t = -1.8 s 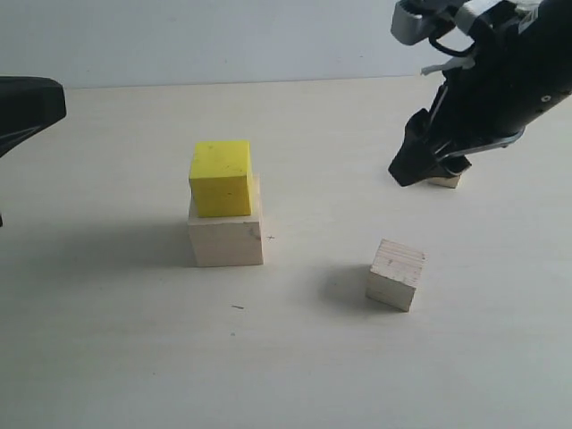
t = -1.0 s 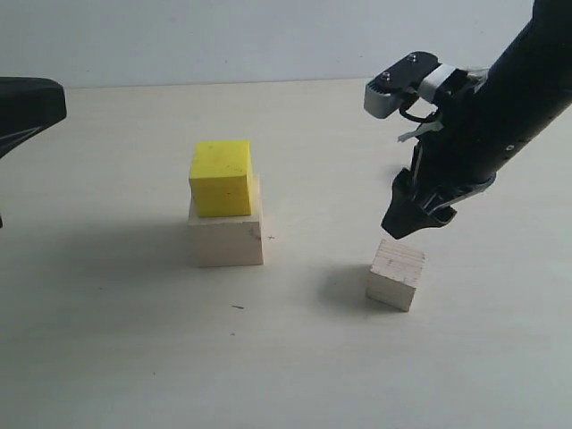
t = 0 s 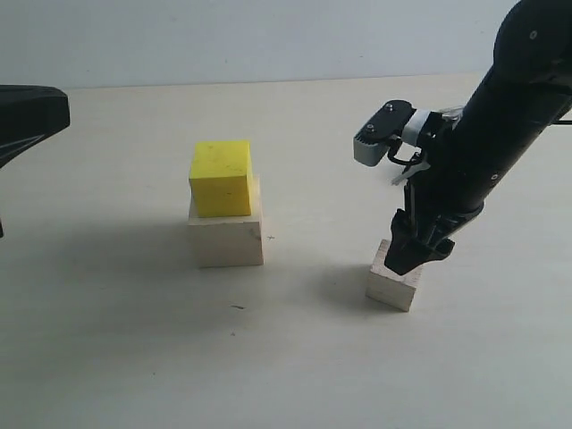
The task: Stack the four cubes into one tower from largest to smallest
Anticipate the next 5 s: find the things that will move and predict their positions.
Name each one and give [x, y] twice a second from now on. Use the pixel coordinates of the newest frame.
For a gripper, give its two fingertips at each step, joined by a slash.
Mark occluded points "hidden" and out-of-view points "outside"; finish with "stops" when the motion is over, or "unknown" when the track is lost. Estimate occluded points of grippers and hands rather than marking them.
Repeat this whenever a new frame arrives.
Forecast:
medium wooden cube: [395, 274] [395, 274] [393, 282] [382, 212] [337, 106] [273, 69] [222, 112] [218, 115] [214, 118] [222, 129] [217, 128]
robot's left gripper: [66, 106]/[66, 107] [67, 108]/[67, 109] [67, 109]/[68, 110] [67, 110]/[68, 110] [70, 116]/[71, 116] [72, 120]/[72, 120] [78, 136]/[79, 136] stops
robot's right gripper: [392, 269]/[412, 231] [387, 290]/[407, 255] [388, 302]/[405, 271] [383, 251]/[401, 222] [353, 91]/[367, 59] [260, 98]/[267, 61] [224, 141]/[226, 101] [223, 141]/[229, 102] [215, 142]/[224, 104] [226, 157]/[234, 120] [218, 152]/[225, 113]

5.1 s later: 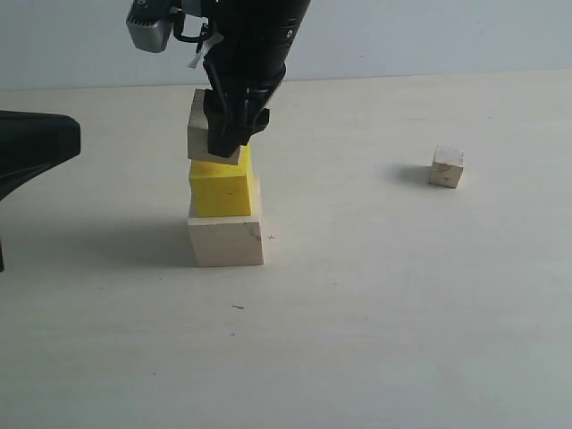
medium wooden cube: [215, 127] [218, 126] [219, 133] [220, 141] [221, 144] [221, 144] [219, 144] [216, 144] stops
robot's right gripper: [218, 152]/[225, 113] [221, 151]/[227, 112] [221, 152]/[227, 112] [221, 152]/[228, 112] [212, 87]/[224, 61] [291, 117]/[291, 117] [253, 137]/[253, 136] [250, 135]/[250, 135] [249, 135]/[249, 134] [250, 135]/[250, 135] [296, 94]/[296, 94]

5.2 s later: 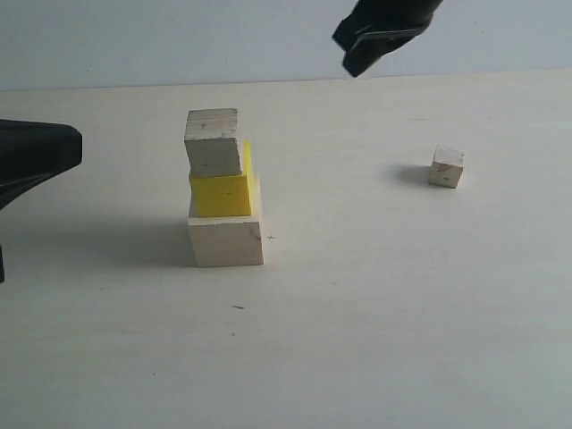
robot's left gripper: [79, 146]/[80, 147] [76, 137]/[77, 138] [82, 158]/[83, 158] [82, 158]/[83, 158] [82, 159]/[83, 160] [81, 158]/[82, 159] [84, 172]/[85, 172] stops
robot's right gripper: [351, 70]/[351, 70] [436, 64]/[436, 64] [425, 144]/[450, 133] [442, 138]/[471, 126] [445, 130]/[476, 128] [430, 127]/[466, 136] [424, 129]/[467, 137] [424, 155]/[465, 162] [428, 156]/[469, 162] [425, 152]/[466, 159] [429, 151]/[471, 157]

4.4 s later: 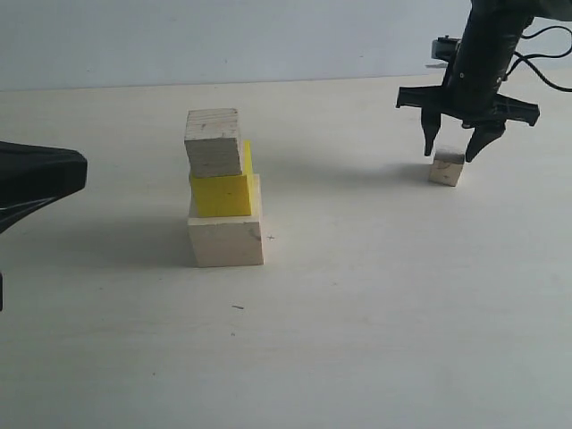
small wooden cube: [447, 165] [447, 165] [447, 165] [447, 165] [446, 164] [443, 158] [426, 128] [409, 98] [373, 46] [346, 16] [340, 20]
robot's left gripper: [83, 173]/[84, 173] [83, 171]/[83, 171] [83, 171]/[83, 171] [83, 170]/[83, 171] [83, 170]/[83, 171] [83, 170]/[83, 171] [83, 172]/[84, 172] [83, 172]/[84, 172] [84, 179]/[85, 179] [82, 173]/[82, 174] [78, 162]/[79, 163]
robot's right gripper: [425, 154]/[467, 160] [427, 151]/[469, 158] [429, 148]/[470, 154] [428, 149]/[469, 156] [424, 154]/[465, 160] [424, 153]/[464, 158] [425, 163]/[460, 167] [414, 156]/[447, 157] [347, 9]/[373, 13] [333, 10]/outside [332, 13]/[352, 1]

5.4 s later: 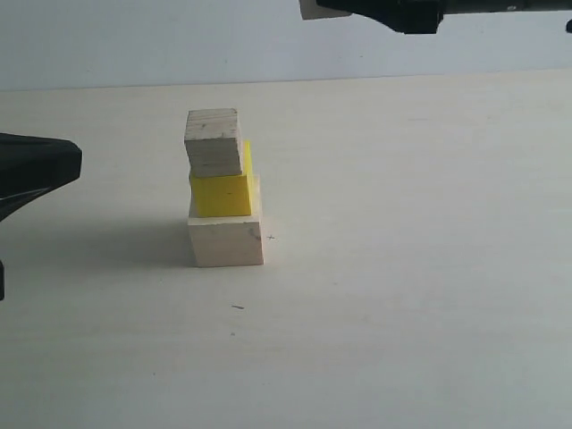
small wooden cube: [324, 1] [307, 47] [267, 54] [227, 61] [207, 77] [204, 86] [203, 91] [201, 96] stops
robot's right gripper: outside [298, 56]/[308, 35] [229, 56]/[236, 28] [215, 73]/[221, 47] [201, 92]/[207, 66] [199, 99]/[205, 74] [199, 103]/[205, 78] [194, 106]/[200, 81] [197, 115]/[201, 88] [196, 111]/[201, 84] [195, 106]/[201, 80]

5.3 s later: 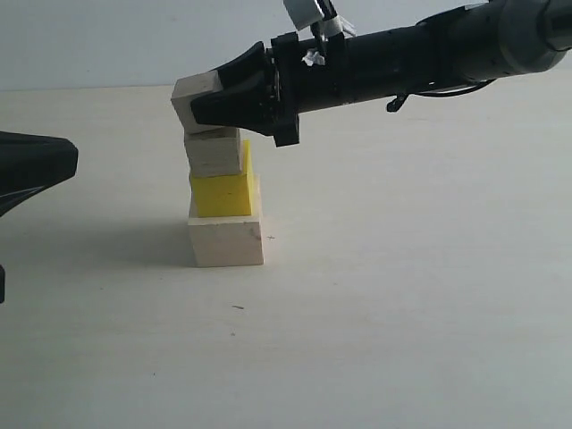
small wooden cube: [198, 102] [198, 102] [205, 105] [207, 106] [209, 107] [209, 107] [209, 107] [209, 107] [207, 108] stops
robot's left gripper: [73, 160]/[74, 161] [73, 160]/[74, 161] [73, 160]/[74, 161] [73, 160]/[74, 161] [73, 160]/[74, 161] [73, 159]/[74, 160] [65, 124]/[66, 124] [87, 136]/[88, 136] [83, 122]/[84, 122] stops
robot's right gripper: [195, 113]/[200, 89] [195, 114]/[200, 90] [202, 141]/[206, 105] [200, 142]/[204, 103] [199, 102]/[210, 65] [272, 34]/[272, 34] [275, 112]/[275, 112] [260, 137]/[260, 137] [244, 157]/[244, 157] [249, 152]/[249, 152] [248, 110]/[249, 110]

